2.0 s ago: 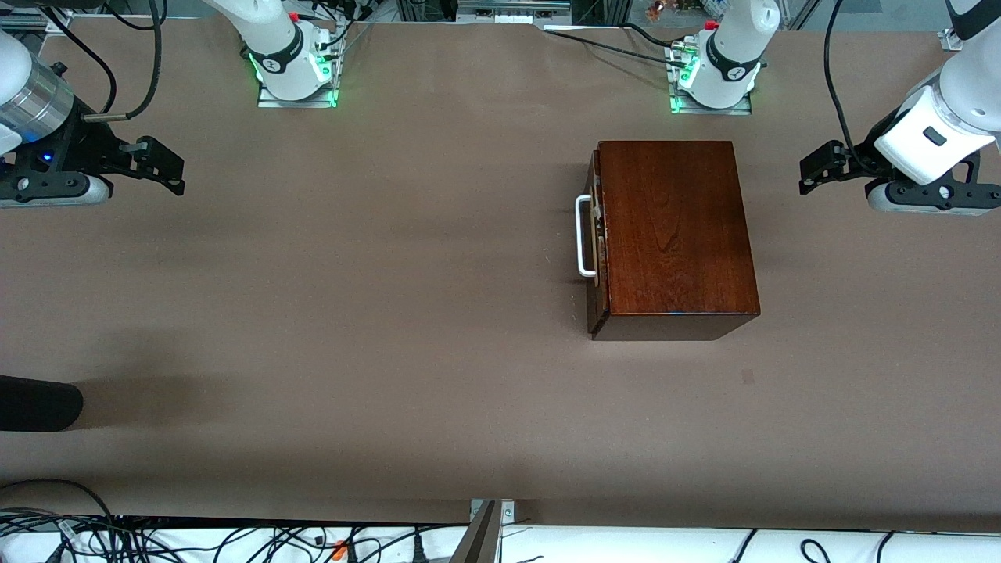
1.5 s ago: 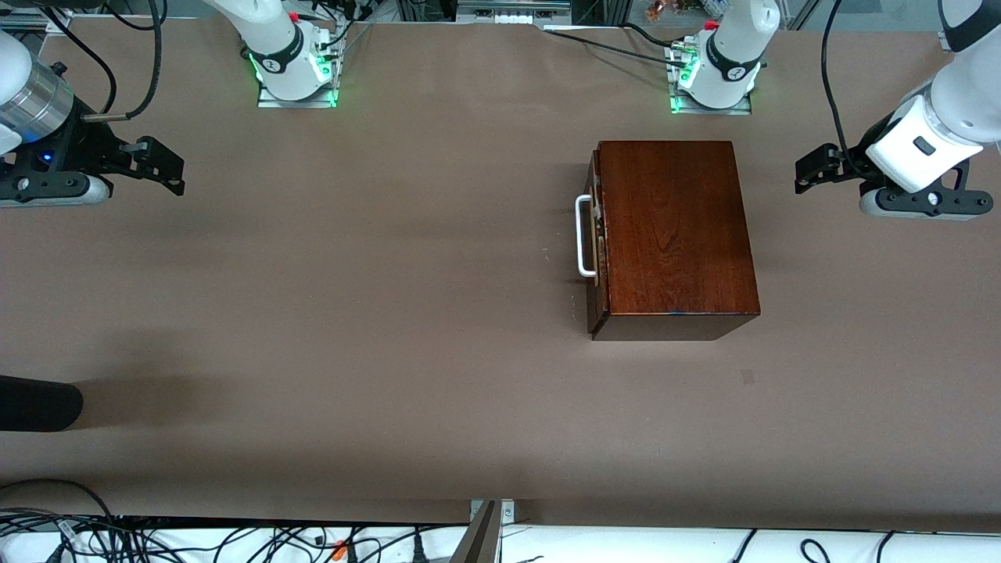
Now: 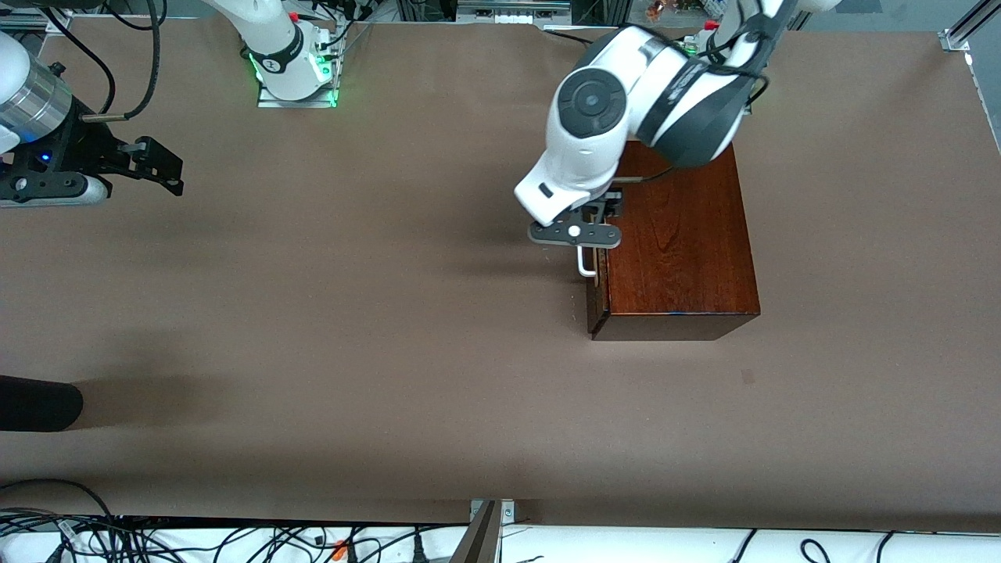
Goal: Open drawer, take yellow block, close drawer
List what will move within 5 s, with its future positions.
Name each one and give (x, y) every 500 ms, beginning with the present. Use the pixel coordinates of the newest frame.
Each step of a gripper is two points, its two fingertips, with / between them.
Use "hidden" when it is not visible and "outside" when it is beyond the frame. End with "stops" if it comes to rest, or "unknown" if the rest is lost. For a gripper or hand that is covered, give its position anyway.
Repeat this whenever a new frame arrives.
wooden drawer with white handle: (655, 238) (655, 238) (655, 238) (655, 238) (655, 238) (655, 238) (655, 238) (647, 238) (627, 238) (619, 238) (616, 238)
robot's left gripper: (544, 213)/(596, 216) (530, 226)/(576, 225) (540, 231)/(585, 230) (548, 232)/(591, 230) (546, 234)/(589, 231) (541, 234)/(583, 230) (540, 236)/(582, 232) (532, 241)/(574, 236) (508, 237)/(551, 233) (503, 238)/(545, 233) (495, 237)/(538, 232)

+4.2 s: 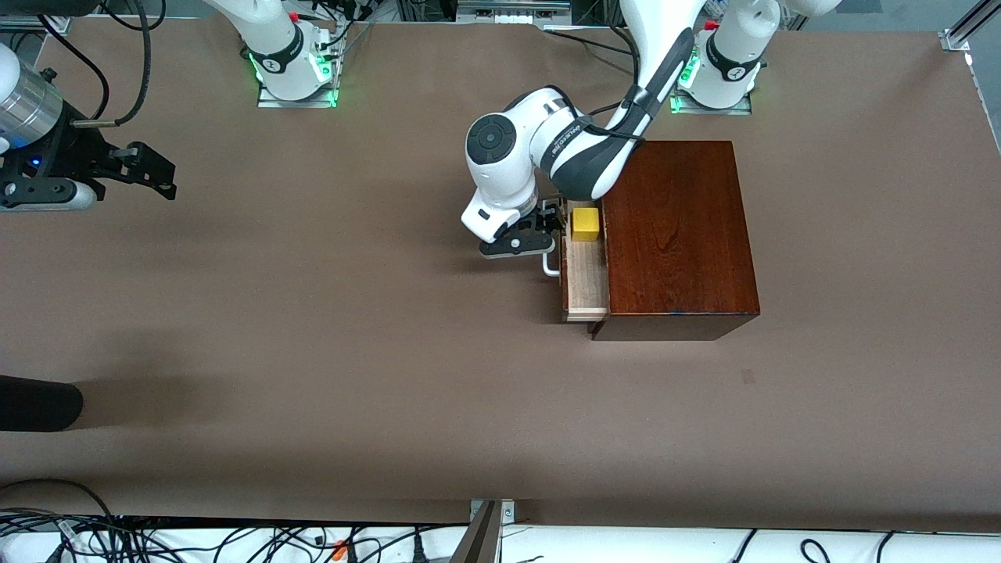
robot's left gripper: (503, 237)/(546, 233) (502, 238)/(545, 233) (493, 237)/(536, 232) (495, 228)/(539, 223) (518, 219)/(569, 215) (651, 209)/(713, 206) (760, 226)/(820, 230) (789, 212)/(849, 214) (793, 207)/(853, 208) stops
robot's right gripper: (106, 195)/(170, 194) (106, 195)/(171, 195) (106, 195)/(171, 195) (106, 195)/(171, 195) (106, 195)/(171, 195) (105, 197)/(170, 196) (156, 210)/(218, 204) (269, 194)/(325, 173) (454, 186)/(493, 152) (542, 186)/(562, 149) (568, 224)/(575, 186)

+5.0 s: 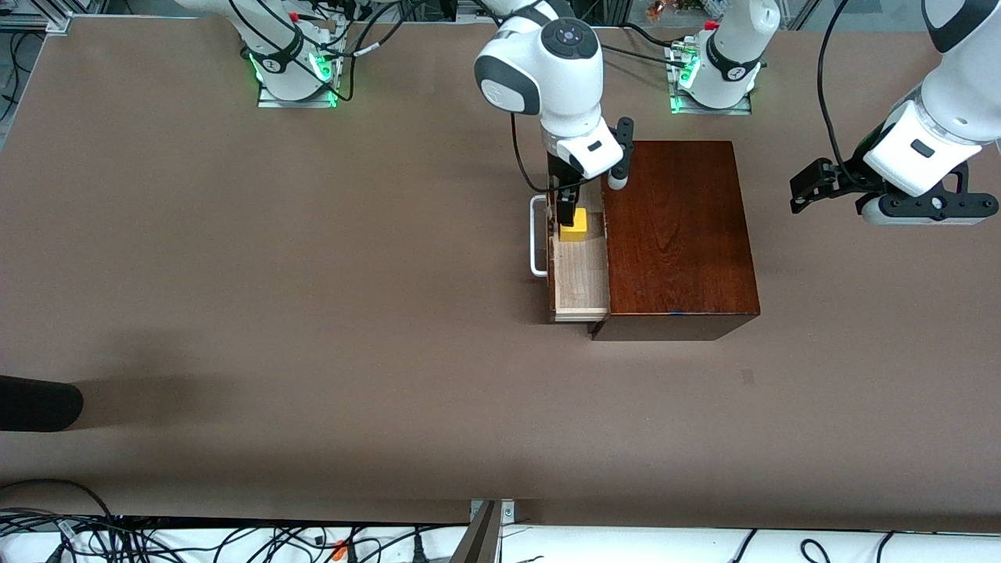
yellow block: (572, 222) (572, 222) (572, 222) (572, 222) (574, 222) (574, 209) (528, 222) (431, 264) (350, 290) (298, 291) (262, 296)
robot's left gripper: (795, 207)/(855, 208) (796, 206)/(856, 207) (796, 206)/(856, 207) (795, 206)/(856, 207) (795, 206)/(856, 207) (795, 206)/(856, 207) (795, 206)/(856, 207) (794, 206)/(854, 207) (760, 192)/(821, 199) (653, 171)/(702, 202) (539, 171)/(566, 216)
robot's right gripper: (568, 224)/(575, 186) (571, 233)/(574, 196) (571, 233)/(572, 201) (570, 235)/(571, 202) (571, 234)/(572, 213) (569, 227)/(571, 205) (541, 223)/(551, 198) (406, 285)/(426, 258) (302, 292)/(328, 274) (257, 297)/(283, 286) (242, 293)/(267, 288)

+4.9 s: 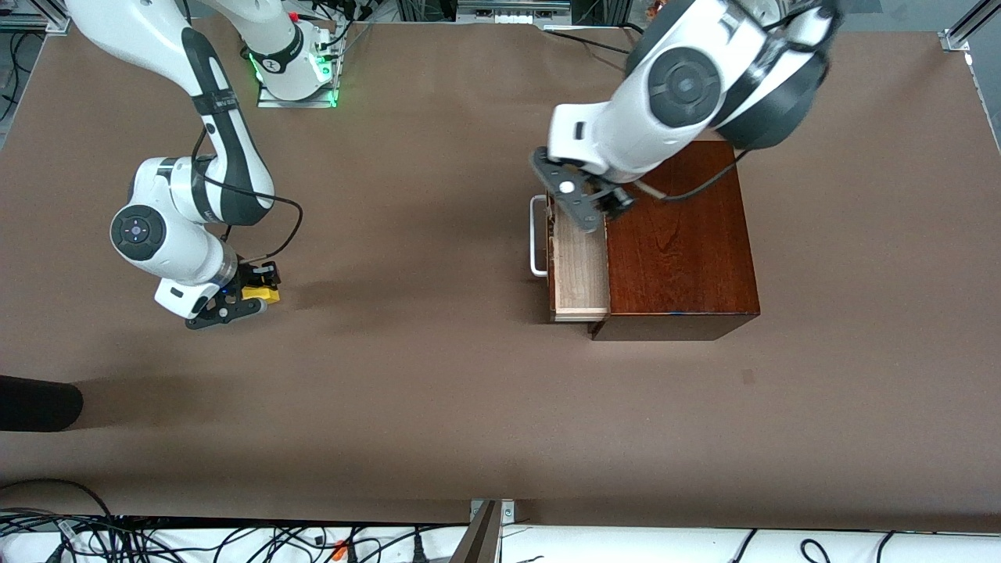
wooden drawer with white handle: (608, 238) (608, 238) (608, 238) (613, 238) (628, 238) (643, 238) (657, 238) stops
yellow block: (261, 292) (264, 304) (266, 312) stops
robot's left gripper: (565, 162)/(597, 206) (505, 192)/(514, 240) (525, 217)/(519, 261) (538, 220)/(530, 263) (559, 219)/(551, 263) (571, 219)/(564, 263) (582, 218)/(576, 262) (583, 218)/(578, 263) (581, 194)/(606, 238) (681, 210)/(729, 243) (772, 219)/(833, 237)
robot's right gripper: (246, 293)/(271, 286) (245, 301)/(270, 296) (252, 312)/(276, 310) (228, 318)/(272, 313) (193, 265)/(240, 255) (124, 225)/(182, 211) (122, 224)/(180, 210) (106, 225)/(169, 211) (89, 224)/(155, 211) (90, 220)/(155, 208) (93, 213)/(158, 204)

